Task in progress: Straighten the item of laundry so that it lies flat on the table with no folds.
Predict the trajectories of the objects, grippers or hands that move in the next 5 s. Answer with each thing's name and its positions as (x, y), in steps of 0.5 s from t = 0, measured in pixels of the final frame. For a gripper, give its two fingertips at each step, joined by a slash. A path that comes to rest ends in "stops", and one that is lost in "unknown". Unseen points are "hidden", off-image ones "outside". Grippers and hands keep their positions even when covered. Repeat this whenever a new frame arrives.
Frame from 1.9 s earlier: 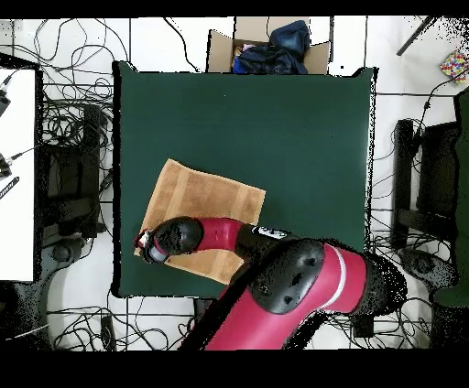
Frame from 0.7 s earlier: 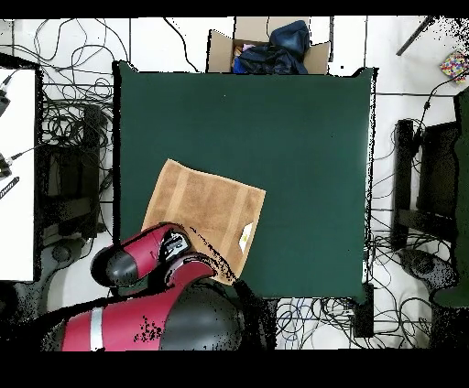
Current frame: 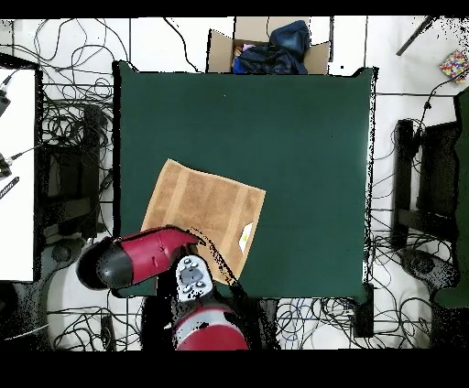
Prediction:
tan towel: (201, 223) (201, 223) (202, 222) (208, 218) (210, 217) (203, 221) stops
gripper: (129, 245)/(143, 250) (137, 249)/(149, 252) (155, 247)/(166, 251) (176, 229)/(187, 236) (176, 218)/(185, 228) (131, 234)/(140, 243) (108, 245)/(119, 253) (114, 237)/(127, 242) (120, 205)/(134, 210) (158, 180)/(171, 186) (222, 173)/(233, 181)

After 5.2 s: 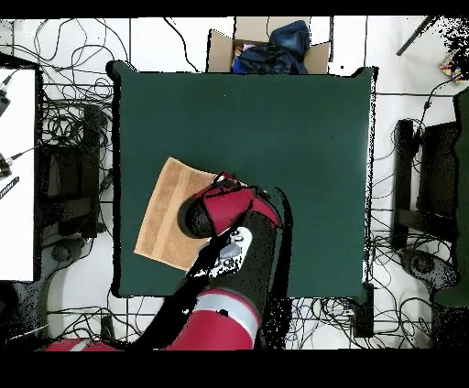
gripper: (248, 178)/(259, 185) (248, 181)/(257, 189) (238, 182)/(248, 190) (234, 184)/(244, 192) (228, 186)/(239, 192) (213, 192)/(224, 197) (204, 195)/(216, 200) (210, 209)/(222, 212) (218, 217)/(229, 221) (218, 209)/(230, 213) (229, 205)/(240, 210)

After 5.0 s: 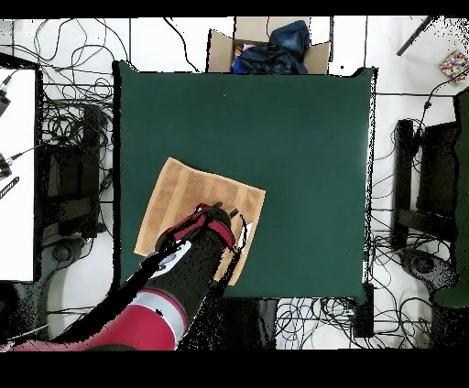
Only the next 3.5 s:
tan towel: (202, 222) (202, 222) (202, 222) (202, 222) (202, 221) (204, 219) (212, 214) (214, 213)
gripper: (224, 205)/(235, 209) (238, 207)/(249, 212) (241, 205)/(252, 211) (242, 201)/(252, 207) (244, 200)/(254, 206) (254, 191)/(265, 196) (263, 186)/(274, 191) (267, 192)/(278, 197)

